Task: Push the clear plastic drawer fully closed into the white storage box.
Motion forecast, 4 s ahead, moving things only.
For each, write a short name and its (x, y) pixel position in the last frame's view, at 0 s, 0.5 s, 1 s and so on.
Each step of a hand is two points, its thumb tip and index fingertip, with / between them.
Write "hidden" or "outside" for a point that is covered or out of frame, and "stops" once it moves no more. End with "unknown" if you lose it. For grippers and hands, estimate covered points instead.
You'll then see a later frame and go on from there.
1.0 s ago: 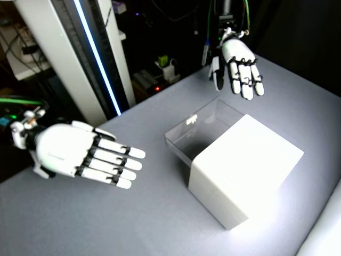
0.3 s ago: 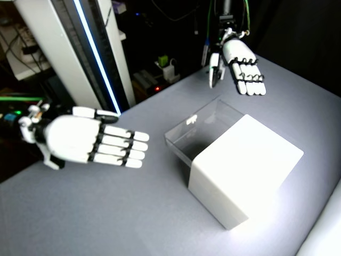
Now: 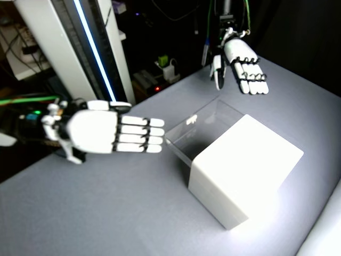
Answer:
clear plastic drawer: (215, 142) (215, 142) (216, 142) (225, 149) (235, 157) (243, 164) stops
left robot hand: (131, 106)/(164, 123) (149, 98)/(184, 106) (157, 95)/(192, 101) (161, 100)/(200, 105) (167, 106)/(208, 112) (176, 111)/(214, 118) (163, 104)/(200, 112) (134, 117)/(166, 134) (116, 132)/(141, 157)
right robot hand: (219, 90)/(246, 93) (225, 87)/(254, 89) (206, 72)/(256, 85) (219, 80)/(257, 84) (228, 85)/(258, 84) (229, 85)/(258, 84) (230, 85)/(258, 83) (227, 81)/(260, 79) (222, 77)/(261, 75)

